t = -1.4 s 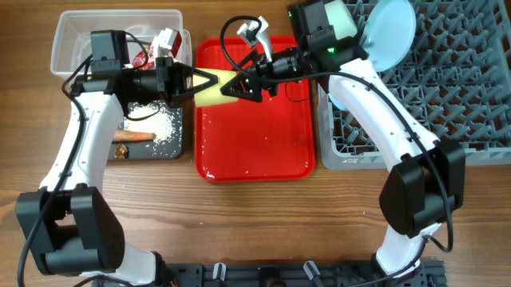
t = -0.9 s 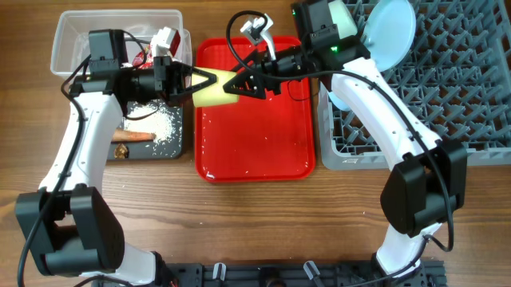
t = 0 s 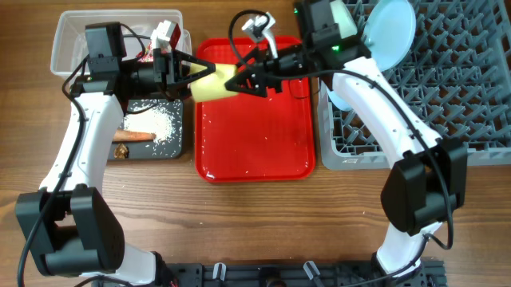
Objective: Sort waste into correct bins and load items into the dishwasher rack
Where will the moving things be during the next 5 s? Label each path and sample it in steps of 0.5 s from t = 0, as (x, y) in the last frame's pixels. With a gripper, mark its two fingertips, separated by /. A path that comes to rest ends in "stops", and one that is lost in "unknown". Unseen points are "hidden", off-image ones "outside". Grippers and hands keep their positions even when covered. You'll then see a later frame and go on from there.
yellow cup: (214, 82) (307, 77) (379, 121) (366, 130) stops
robot's left gripper: (216, 76)/(213, 69) (213, 74)/(215, 67) (195, 90)/(215, 84) (185, 92)/(221, 83) (185, 92)/(221, 83) (185, 92)/(221, 82) (184, 92)/(220, 83) (184, 92)/(220, 82) (184, 92)/(220, 82) (183, 91)/(219, 81) (133, 72)/(179, 74)
robot's right gripper: (229, 85)/(231, 73) (319, 76)/(335, 76) (373, 110)/(399, 117) (349, 120)/(386, 126) (362, 98)/(410, 107) (373, 58)/(431, 43) (359, 140)/(400, 136) (356, 147)/(396, 144) stops

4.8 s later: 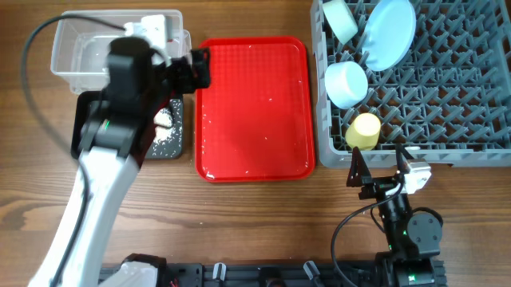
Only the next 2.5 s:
robot's left gripper: (162, 53)/(205, 51) (130, 124)/(174, 126) (131, 144)/(176, 147) (139, 150)/(180, 153) stops

